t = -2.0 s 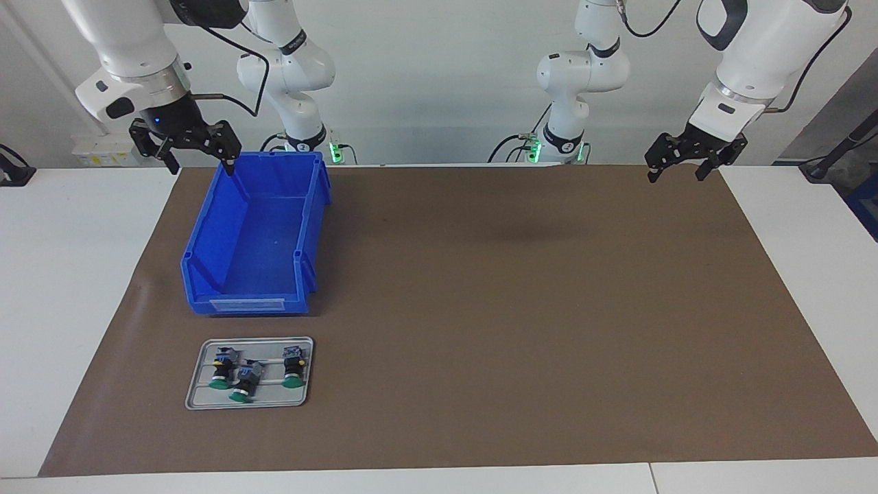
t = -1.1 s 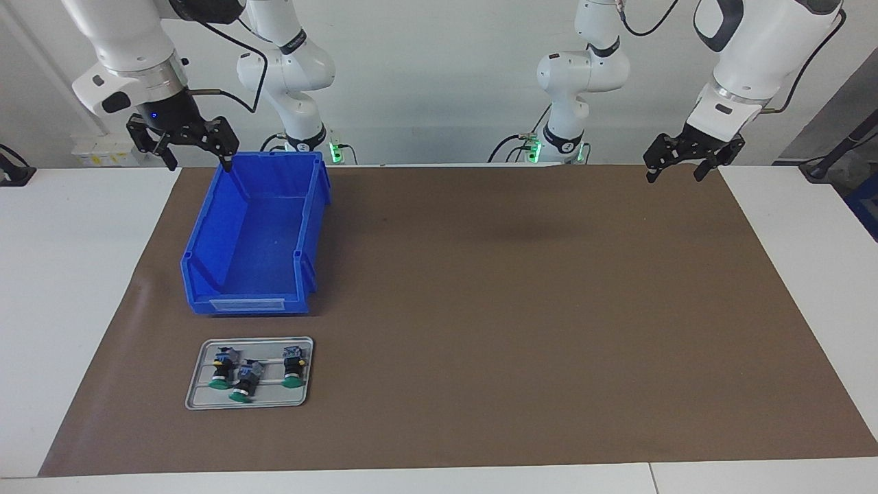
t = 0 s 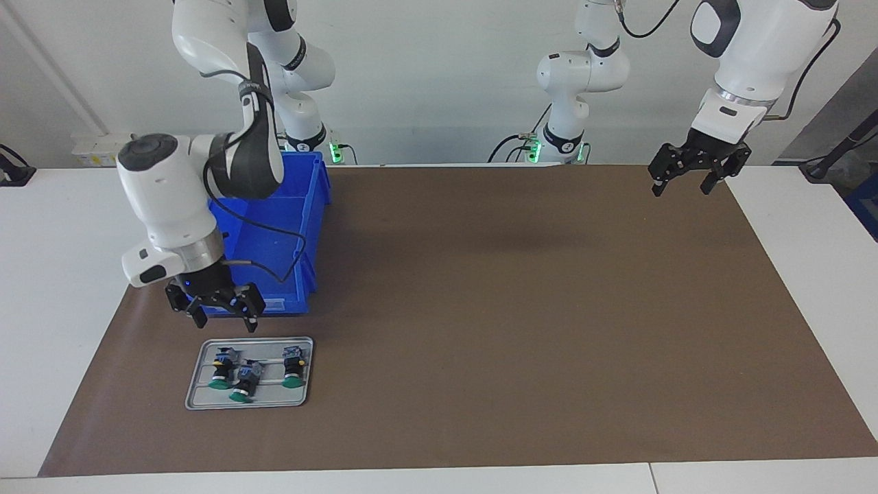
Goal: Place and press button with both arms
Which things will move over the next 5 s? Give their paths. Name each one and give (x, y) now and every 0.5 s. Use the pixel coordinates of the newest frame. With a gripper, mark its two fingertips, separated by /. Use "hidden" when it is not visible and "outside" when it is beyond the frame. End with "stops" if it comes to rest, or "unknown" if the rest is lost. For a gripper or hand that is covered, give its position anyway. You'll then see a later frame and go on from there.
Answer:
green push button: (246, 381) (246, 381) (246, 381) (246, 382) (247, 383) (241, 368) (278, 325) (350, 296) (464, 264) (484, 278) (483, 281)
robot's left gripper: (660, 192)/(705, 189) (656, 195)/(701, 192) (655, 196)/(699, 193) (656, 197)/(701, 194) (657, 198)/(702, 195) (657, 198)/(702, 195) (657, 198)/(702, 195) (657, 198)/(702, 195) (655, 199)/(700, 196) (651, 199)/(696, 197) (639, 199)/(685, 198)
robot's right gripper: (205, 325)/(251, 329) (226, 371)/(266, 378) (232, 377)/(266, 383) (241, 380)/(259, 384) (243, 381)/(257, 383) (237, 364)/(251, 367) (264, 319)/(278, 326) (393, 274)/(401, 285) (472, 252)/(476, 262) (483, 272)/(487, 282) (480, 275)/(484, 287)

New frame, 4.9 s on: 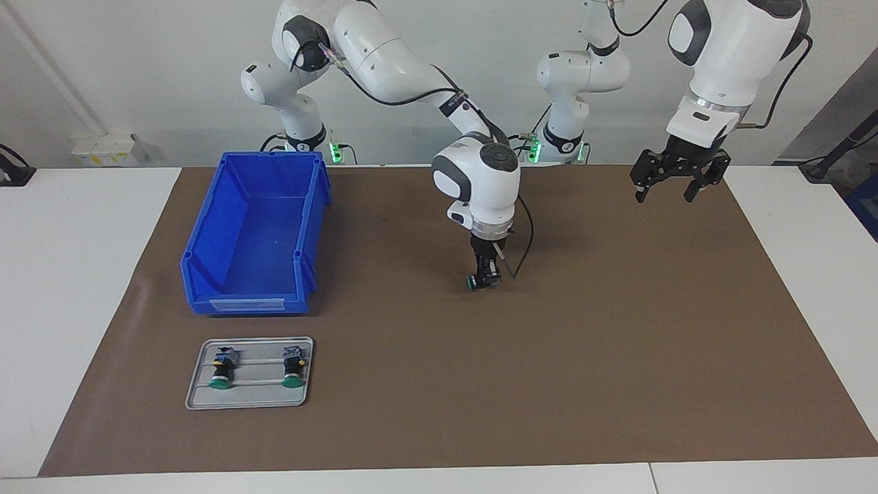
robot's left gripper: (642, 199)/(688, 197) (628, 198)/(675, 199) (594, 211)/(641, 218) (531, 245)/(573, 265) (496, 249)/(523, 276) (475, 265)/(492, 291) (472, 271)/(487, 297) (467, 274)/(480, 297) (469, 277)/(480, 297) stops
robot's right gripper: (481, 276)/(484, 286) (471, 267)/(482, 294) (412, 251)/(431, 279) (280, 229)/(310, 252) (193, 198)/(233, 211) (185, 181)/(227, 192) (180, 178)/(225, 186) stops

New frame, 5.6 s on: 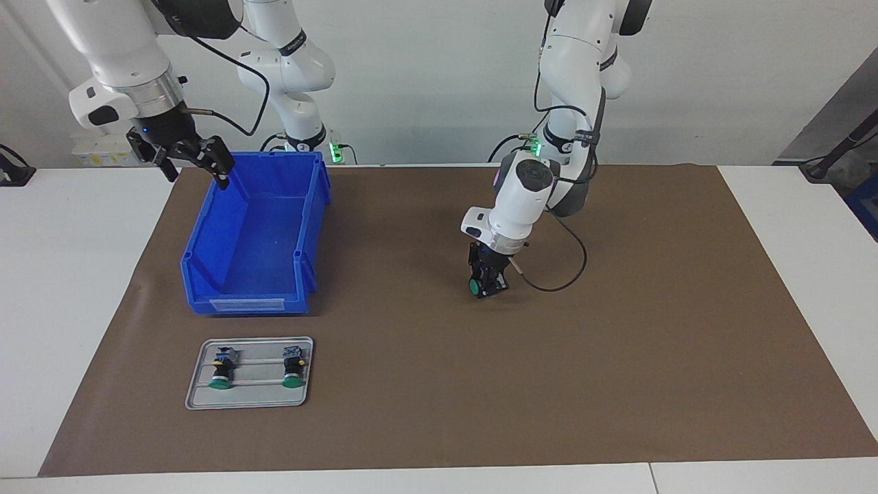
green push button: (483, 284) (492, 289) (501, 294) (520, 293) (540, 281) (569, 269) (577, 259) (579, 254) (567, 254) (549, 258) (530, 264)
robot's left gripper: (473, 284)/(480, 297) (480, 292)/(489, 304) (489, 295)/(499, 308) (512, 290)/(522, 305) (530, 277)/(538, 292) (560, 264)/(568, 280) (568, 253)/(576, 268) (571, 247)/(578, 262) (563, 247)/(570, 263) (536, 255)/(543, 270) (516, 261)/(524, 276)

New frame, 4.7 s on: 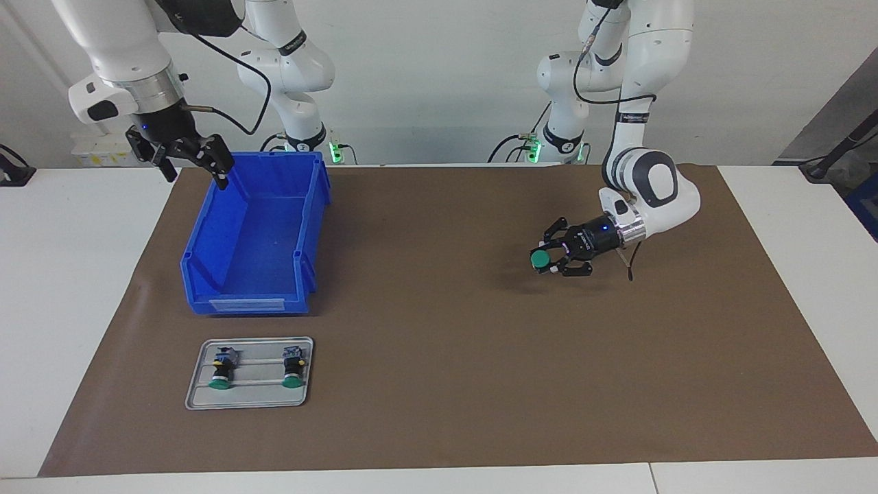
green push button: (542, 261) (524, 266) (511, 273) (505, 276) (504, 276) (504, 277) (504, 277) (505, 277) (507, 279) stops
robot's left gripper: (530, 258)/(538, 274) (513, 262)/(520, 277) (503, 269)/(509, 283) (496, 271)/(503, 285) (493, 271)/(499, 284) (495, 272)/(501, 285) (496, 272)/(502, 286) (496, 272)/(503, 286) (498, 269)/(508, 290) (506, 270)/(518, 291) (515, 272)/(525, 292)

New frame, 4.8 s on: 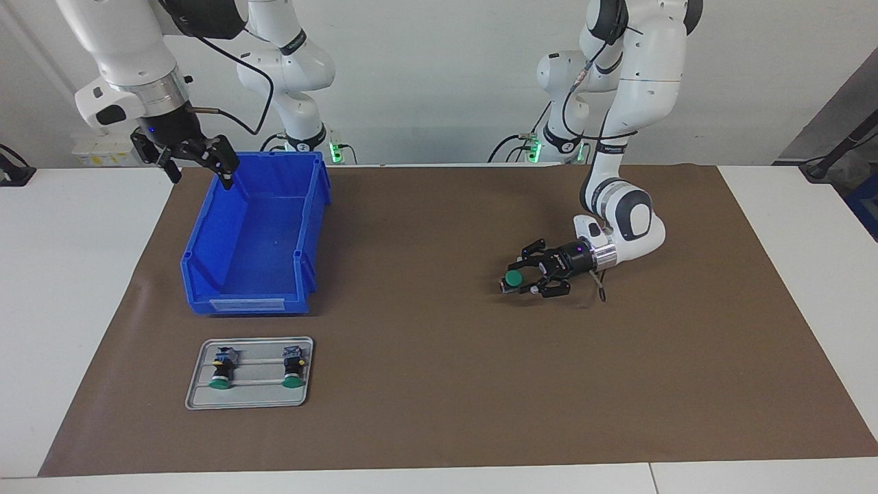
robot's left gripper: (510, 271)/(520, 291) (522, 271)/(531, 293) (534, 263)/(542, 289) (559, 240)/(571, 269) (578, 216)/(595, 243) (581, 201)/(612, 223) (570, 204)/(610, 213) (541, 217)/(562, 220) (527, 243)/(527, 243) (520, 260)/(520, 260) (509, 270)/(509, 270)

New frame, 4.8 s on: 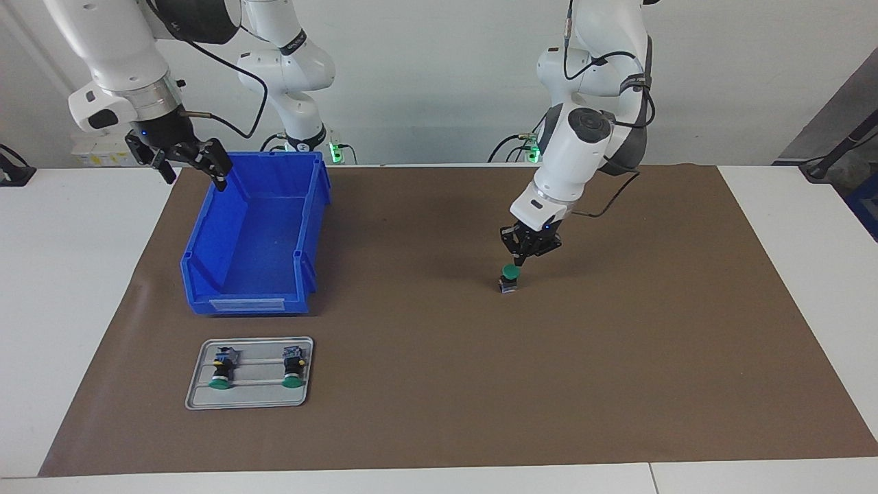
robot's left gripper: (512, 268)/(512, 268) (509, 270)/(510, 270) (510, 271)/(510, 271) (510, 274)/(510, 274) (515, 271)/(515, 271) (529, 268)/(530, 268) (604, 260)/(607, 260) (658, 223)/(690, 220) (648, 202)/(697, 200) (636, 197)/(682, 197) (633, 196)/(678, 196)
robot's right gripper: (174, 180)/(221, 187) (174, 180)/(221, 187) (174, 180)/(221, 187) (174, 180)/(221, 187) (174, 180)/(221, 187) (175, 180)/(222, 187) (208, 189)/(256, 194) (333, 215)/(380, 216) (441, 243)/(484, 243) (494, 266)/(533, 263) (496, 280)/(534, 275)

